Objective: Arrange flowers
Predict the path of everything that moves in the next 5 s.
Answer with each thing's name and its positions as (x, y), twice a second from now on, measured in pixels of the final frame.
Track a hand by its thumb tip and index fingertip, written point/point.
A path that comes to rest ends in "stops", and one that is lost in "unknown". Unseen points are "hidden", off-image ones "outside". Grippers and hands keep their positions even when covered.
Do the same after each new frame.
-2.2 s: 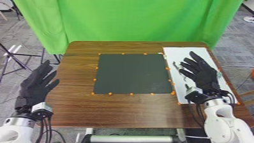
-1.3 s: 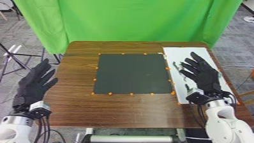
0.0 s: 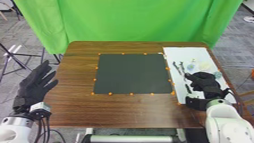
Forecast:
dark green leafy stem: (190, 92) (190, 92) (190, 92) (190, 92) (189, 93) (188, 93) (186, 86) (156, 74) (125, 68) (112, 84) (112, 84)
left: (58, 81)/(55, 71) (57, 81)/(55, 71) (57, 81)/(55, 71) (56, 81)/(54, 71) (57, 80)/(55, 71) (57, 80)/(55, 71) (55, 81)/(54, 71) (50, 80)/(49, 71) (48, 80)/(46, 71) (56, 83)/(56, 74) (60, 82)/(60, 74)
right: (185, 75)/(191, 84) (188, 84)/(196, 86) (190, 93)/(200, 88) (188, 97)/(200, 90) (186, 97)/(194, 91) (185, 97)/(189, 92) (183, 89)/(187, 85) (155, 77)/(157, 73) (124, 70)/(125, 66) (111, 87)/(113, 82) (110, 88)/(112, 83)

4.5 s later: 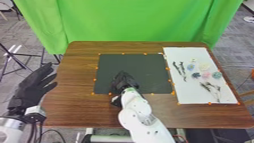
left: (56, 83)/(56, 74) (60, 82)/(60, 74) (63, 82)/(63, 73) (60, 83)/(60, 74) (58, 85)/(57, 76) (56, 87)/(56, 78) (56, 87)/(56, 78) (55, 88)/(55, 79) (55, 89)/(54, 80) (55, 89)/(54, 80) (53, 90)/(52, 81)
right: (111, 87)/(113, 82) (110, 88)/(112, 83) (108, 90)/(110, 83) (107, 82)/(109, 72) (104, 80)/(106, 69) (99, 89)/(102, 78) (101, 91)/(102, 81) (104, 91)/(105, 81) (105, 91)/(107, 81) (108, 87)/(112, 77) (151, 63)/(160, 53)

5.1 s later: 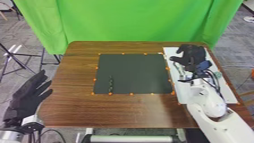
branched sprig with yellow-green buds: hidden (212, 90) (212, 90) (212, 90) (213, 90) (212, 84) (204, 69) (162, 68) (138, 81) (134, 82) (131, 82)
right: (170, 58)/(177, 52) (205, 73)/(221, 64) (210, 86)/(225, 77) (213, 95)/(226, 87) (214, 98)/(221, 91) (211, 92)/(215, 87) (204, 77)/(207, 72) (162, 73)/(164, 68) (139, 87)/(139, 81) (135, 88)/(135, 82) (132, 88)/(132, 82)

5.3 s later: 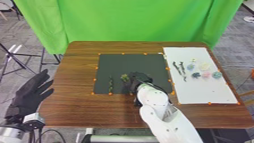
forked green stem: (181, 70) (181, 70) (181, 70) (181, 70) (181, 70) (179, 71) (174, 71) (170, 72) (162, 77) (155, 82) (151, 83)
dark blue-grey flower: (196, 75) (196, 75) hidden hidden hidden hidden hidden hidden hidden (193, 81) (193, 81)
right: (131, 88)/(131, 81) (130, 81)/(137, 73) (159, 72)/(169, 65) (172, 73)/(182, 65) (176, 74)/(185, 68) (177, 75)/(184, 70) (173, 75)/(178, 71) (169, 76)/(173, 72) (162, 81)/(165, 77) (154, 88)/(157, 83) (151, 89)/(153, 84)

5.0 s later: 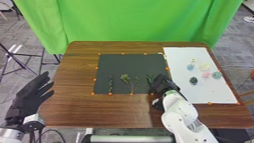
dark blue-grey flower: (193, 81) (193, 81) (193, 81) (193, 81) (193, 81) hidden hidden (131, 69) (105, 77) hidden hidden
left: (54, 92)/(54, 83) (54, 92)/(54, 83) (54, 92)/(54, 83) (54, 92)/(54, 83) (54, 92)/(54, 83) (54, 92)/(54, 83) (51, 90)/(51, 81) (48, 87)/(49, 78) (51, 85)/(52, 77) (54, 83)/(55, 75) (55, 83)/(56, 74)
right: (151, 89)/(153, 84) (148, 90)/(151, 84) (146, 91)/(154, 82) (171, 81)/(178, 72) (186, 77)/(193, 68) (189, 81)/(194, 75) (175, 76)/(180, 70) (129, 71)/(132, 65) (102, 80)/(101, 73) (98, 84)/(97, 77) (99, 88)/(99, 80)

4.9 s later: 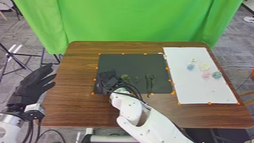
left: (55, 83)/(56, 74) (55, 83)/(56, 74) (51, 86)/(51, 78) (48, 89)/(48, 80) (47, 90)/(47, 81) (46, 90)/(46, 81) (46, 90)/(46, 81) (46, 90)/(47, 81) (50, 89)/(51, 80) (52, 88)/(53, 79) (55, 87)/(56, 79)
right: (99, 88)/(98, 80) (98, 88)/(99, 79) (127, 71)/(130, 60) (171, 61)/(177, 50) (197, 70)/(205, 60) (202, 77)/(208, 70) (201, 74)/(206, 68) (168, 63)/(170, 56) (128, 65)/(127, 57) (110, 68)/(108, 60) (110, 70)/(108, 63)

